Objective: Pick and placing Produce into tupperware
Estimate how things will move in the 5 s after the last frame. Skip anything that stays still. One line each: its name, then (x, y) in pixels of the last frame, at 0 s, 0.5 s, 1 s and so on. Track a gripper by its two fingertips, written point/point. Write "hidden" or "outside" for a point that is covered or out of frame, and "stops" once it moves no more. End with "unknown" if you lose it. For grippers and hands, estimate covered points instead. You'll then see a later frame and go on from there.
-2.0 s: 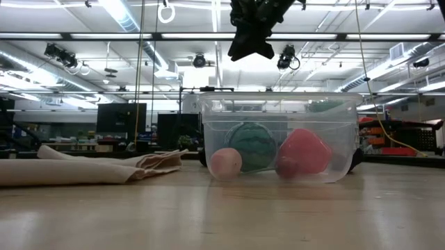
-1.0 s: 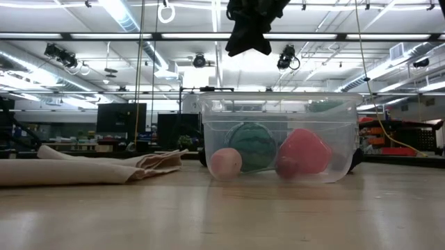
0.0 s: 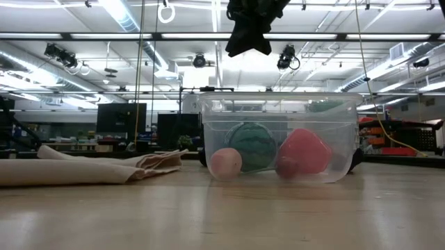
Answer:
robot's left gripper: outside outside outside outside outside outside outside outside outside outside (55, 43)/(17, 19)

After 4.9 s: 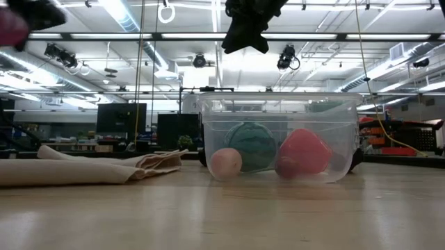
purple striped onion: (7, 27) (111, 0) hidden hidden (271, 0) (271, 1) (290, 19) (295, 22) (282, 34) (269, 50) (272, 66)
robot's left gripper: (21, 51)/outside (127, 5)/outside outside outside outside (282, 3)/outside (294, 24)/(305, 6) (302, 25)/(314, 9) (294, 47)/(298, 33) (277, 50)/(276, 37) (274, 78)/(270, 69)
robot's right gripper: (223, 48)/(226, 53) (225, 50)/(227, 55) (231, 58)/(233, 62) (242, 68)/(244, 72) (245, 71)/(248, 75) (264, 69)/(265, 74) (282, 51)/(282, 57) (296, 57)/(296, 63) stops

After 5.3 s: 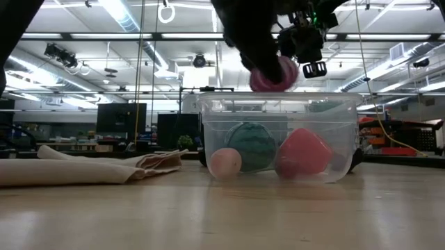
purple striped onion: (274, 75) (275, 93) (273, 94) (287, 123) (293, 135) stops
robot's left gripper: (278, 94)/(277, 85) (275, 111)/(280, 101) (275, 110)/(281, 99) (277, 110)/(283, 99) (344, 54)/(358, 36) outside outside outside outside outside outside
robot's right gripper: (296, 55)/(298, 61) (296, 55)/(298, 61) (296, 55)/(298, 61) (296, 55)/(298, 61) (296, 55)/(298, 61) (297, 56)/(298, 61) (297, 56)/(298, 61) (294, 57)/(295, 62) (285, 59)/(286, 64) (278, 60)/(279, 64) (276, 58)/(277, 63)

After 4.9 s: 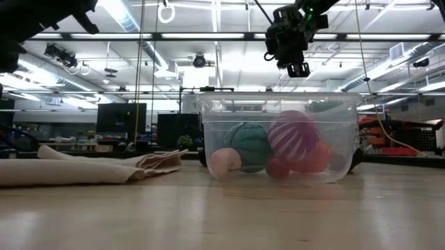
robot's left gripper: outside outside outside outside (102, 5)/(102, 5) (109, 33)/(109, 32) (117, 46)/(117, 46) (112, 56)/(112, 56) stops
robot's right gripper: (276, 59)/(277, 63) (272, 57)/(274, 62) (269, 55)/(271, 60) (265, 55)/(267, 60) (265, 57)/(266, 62) (262, 57)/(264, 62) (260, 58)/(261, 63) (260, 58)/(261, 63) (260, 56)/(261, 57) outside outside

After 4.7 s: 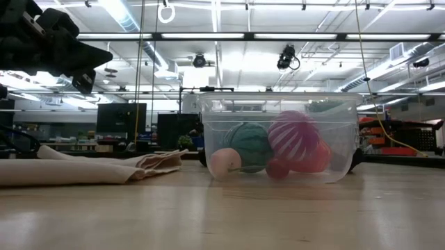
robot's right gripper: outside (349, 5)/(349, 5) (349, 11)/(349, 11) (347, 35)/(347, 35) (340, 63)/(340, 63) (336, 84)/(336, 84) (335, 77)/(335, 77) (354, 55)/(354, 55) (359, 54)/(359, 54) (356, 67)/(356, 67) (348, 54)/(348, 55)

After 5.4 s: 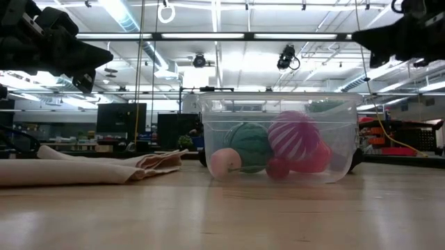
robot's right gripper: (350, 38)/(350, 38) (350, 47)/(350, 47) (355, 45)/(355, 45) (353, 55)/(352, 56) stops

